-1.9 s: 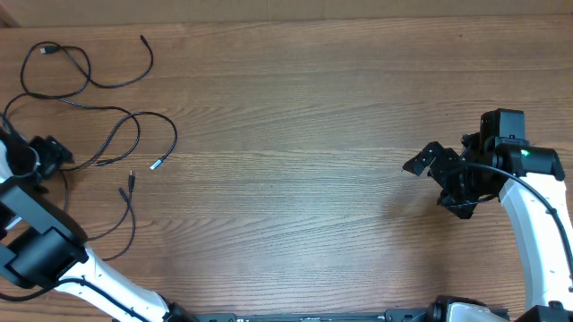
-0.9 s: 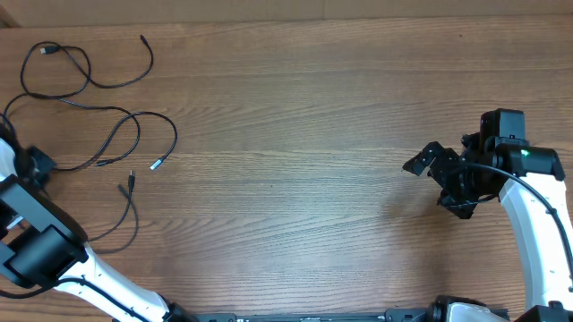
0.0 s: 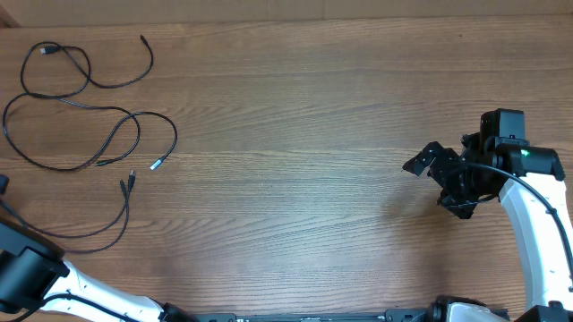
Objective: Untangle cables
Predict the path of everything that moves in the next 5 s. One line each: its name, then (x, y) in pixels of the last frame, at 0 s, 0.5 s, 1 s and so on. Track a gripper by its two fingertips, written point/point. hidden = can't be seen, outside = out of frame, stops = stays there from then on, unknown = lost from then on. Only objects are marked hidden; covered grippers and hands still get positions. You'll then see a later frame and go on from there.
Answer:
short black cable: (61, 220) (68, 217) (74, 215) (73, 215) (63, 224) (61, 224) (61, 224) (61, 224) (61, 224) (64, 224) (67, 225)
robot's left gripper: outside/(0, 196) (1, 210)/(25, 172) (24, 225)/(45, 193) (10, 249)/(27, 218) outside/(5, 248) outside (51, 196)/(54, 187) (96, 187)/(96, 187) (107, 197)/(107, 197) (118, 204)/(118, 204) (124, 207)/(124, 207)

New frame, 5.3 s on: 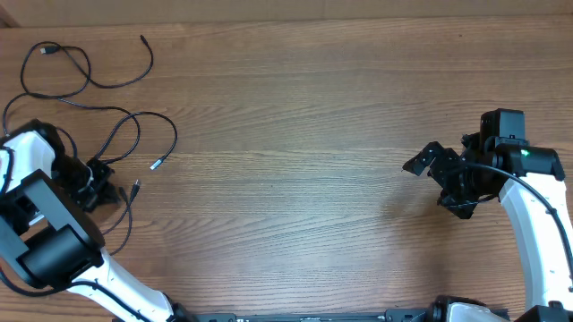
robot's left gripper: (119, 200)/(119, 200) (127, 152)/(132, 146) (173, 185)/(215, 171) (165, 253)/(211, 236) (157, 253)/(204, 232) (161, 227)/(208, 226) (157, 206)/(207, 210) (150, 180)/(204, 189) (152, 184)/(201, 184) (149, 191)/(197, 186) (147, 191)/(195, 186)

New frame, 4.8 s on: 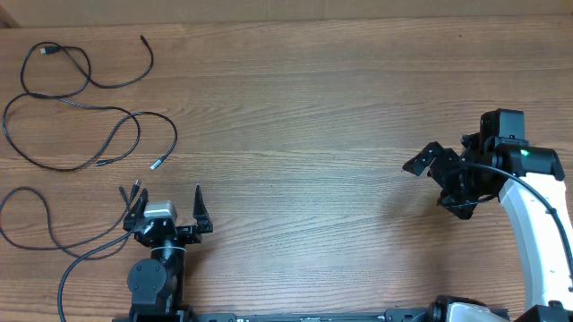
robot's right gripper: (406, 169)/(438, 199) (406, 169)/(438, 199) (406, 169)/(438, 199) (407, 169)/(438, 199) (411, 158)/(451, 176) (410, 178)/(455, 177) (405, 189)/(452, 180) (403, 185)/(450, 174) (404, 185)/(451, 176) (410, 182)/(458, 177) (409, 183)/(458, 176)

